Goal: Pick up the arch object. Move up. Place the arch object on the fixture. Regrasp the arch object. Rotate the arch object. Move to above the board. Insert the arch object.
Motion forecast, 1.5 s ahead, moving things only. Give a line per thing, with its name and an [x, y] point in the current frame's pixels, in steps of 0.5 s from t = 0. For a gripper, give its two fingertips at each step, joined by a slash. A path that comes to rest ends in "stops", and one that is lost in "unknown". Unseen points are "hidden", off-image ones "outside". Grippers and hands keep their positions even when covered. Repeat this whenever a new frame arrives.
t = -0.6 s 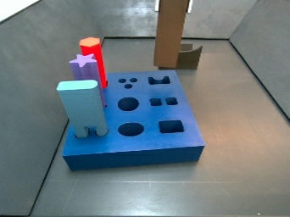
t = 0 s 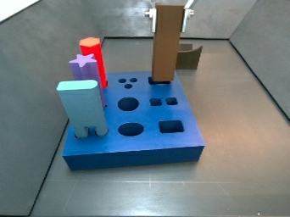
brown arch block: [166, 43] [162, 47] [160, 51] [159, 59]
gripper: [178, 32]/[160, 33] [174, 37]/[157, 38] [170, 45]/[153, 45] [168, 58]/[152, 59]

